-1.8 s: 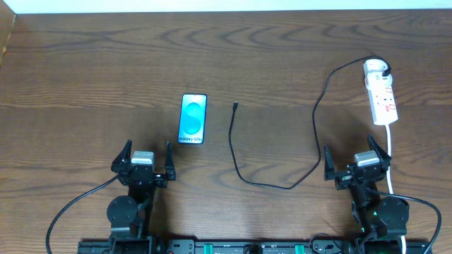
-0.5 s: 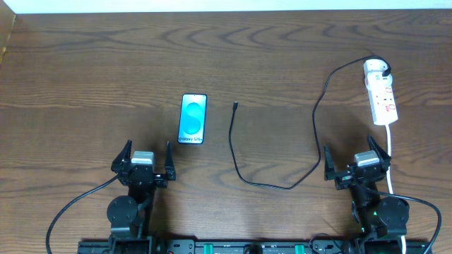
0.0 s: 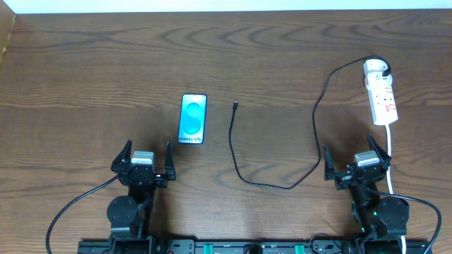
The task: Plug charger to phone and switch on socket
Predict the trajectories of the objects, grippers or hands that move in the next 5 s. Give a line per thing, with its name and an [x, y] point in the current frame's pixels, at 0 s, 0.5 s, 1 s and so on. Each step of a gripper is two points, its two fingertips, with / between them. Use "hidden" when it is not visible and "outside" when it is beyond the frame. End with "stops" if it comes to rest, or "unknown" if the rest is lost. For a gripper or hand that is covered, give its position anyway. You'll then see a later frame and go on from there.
robot's left gripper: [133, 141]/[169, 145] [133, 141]/[169, 145] [133, 141]/[169, 145] [133, 141]/[169, 145] [133, 141]/[169, 144] [137, 141]/[172, 145] [144, 118]/[179, 125] [149, 94]/[182, 99] [165, 88]/[196, 92] [163, 86]/[194, 89] [156, 87]/[189, 87]

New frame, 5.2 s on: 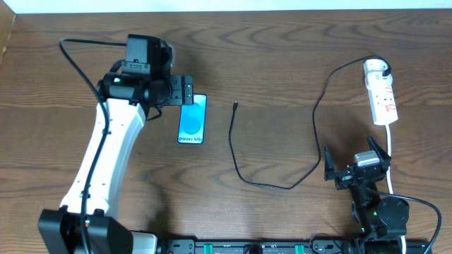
robot's left gripper: [158, 90]/[191, 90] [161, 98]/[193, 98] [165, 103]/[196, 103] [169, 105]/[199, 106] [169, 105]/[199, 105] stops

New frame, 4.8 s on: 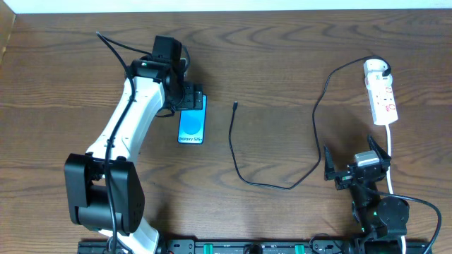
robot's left gripper: [168, 103]/[199, 103] [181, 109]/[210, 108] [180, 117]/[209, 116] [181, 119]/[209, 118] [181, 117]/[209, 118] [177, 117]/[204, 117] [179, 118]/[204, 117] [180, 118]/[205, 118] [182, 118]/[207, 119] [184, 118]/[206, 119] [186, 118]/[209, 117]

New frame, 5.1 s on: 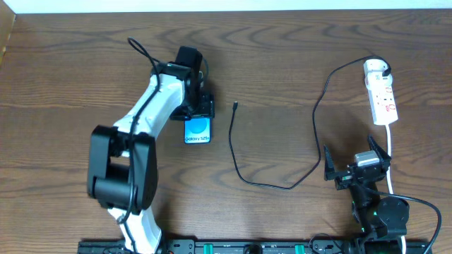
blue-screen smartphone: [196, 116] [204, 110] [210, 101] [217, 93] [224, 88] [228, 87] [227, 86] [224, 82] [223, 82] [220, 82] [208, 83]
robot's left gripper: [188, 116]/[211, 115] [196, 109]/[219, 104] [203, 104]/[222, 93] [213, 95]/[226, 79] [219, 94]/[228, 72] [226, 95]/[231, 68] [226, 95]/[229, 67] [222, 93]/[223, 64] [222, 93]/[223, 64] [217, 92]/[219, 65] [205, 92]/[210, 66]
robot's right gripper: [326, 146]/[365, 137] [326, 146]/[365, 137] [326, 146]/[365, 137] [326, 146]/[365, 137] [326, 146]/[365, 137] [327, 146]/[366, 138] [324, 149]/[361, 142] [323, 149]/[360, 143] [321, 148]/[355, 144] [319, 142]/[352, 138] [300, 109]/[327, 102]

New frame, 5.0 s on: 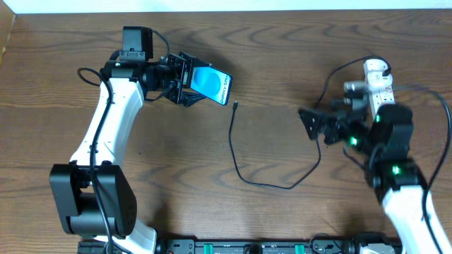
blue-screen smartphone: [208, 83] [208, 83] [209, 83] [210, 83] [214, 84] [215, 84] [215, 84] [215, 84] [227, 60] [235, 42] [227, 43]
robot's left gripper: [205, 92]/[210, 66] [204, 91]/[209, 66] [204, 93]/[210, 67] [205, 93]/[209, 67] [210, 94]/[215, 69] [210, 95]/[216, 69] [211, 94]/[216, 69] [211, 95]/[217, 66] [211, 83]/[224, 58] [219, 50]/[230, 30] [218, 38]/[225, 16]
robot's right gripper: [300, 109]/[327, 102] [285, 71]/[302, 66] [248, 81]/[264, 76] [217, 87]/[232, 84] [208, 86]/[221, 85] [213, 86]/[218, 85] [217, 85]/[217, 85] [220, 82]/[220, 82] [242, 57]/[242, 57] [242, 41]/[242, 42] [228, 43]/[228, 43]

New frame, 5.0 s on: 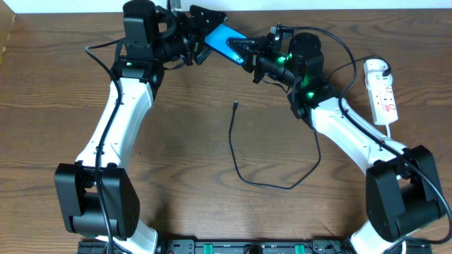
blue-screen smartphone: [227, 43] [223, 40] [220, 32] [219, 32] [218, 36] [201, 41] [181, 40] stops
robot's left gripper: [218, 38]/[225, 16] [217, 33]/[220, 13] [218, 25]/[218, 23] [217, 24]/[217, 23] [214, 26]/[214, 25] [195, 33]/[195, 32] [173, 32]/[173, 31] stops
robot's right gripper: [228, 43]/[228, 43] [226, 42]/[226, 42] [226, 36]/[226, 36] [224, 35]/[224, 38] [224, 28]/[226, 49] [261, 40]/[273, 60] [247, 90]/[266, 99] [232, 101]/[243, 104] [228, 110]/[234, 112] [226, 110]/[231, 112] [227, 106]/[227, 106]

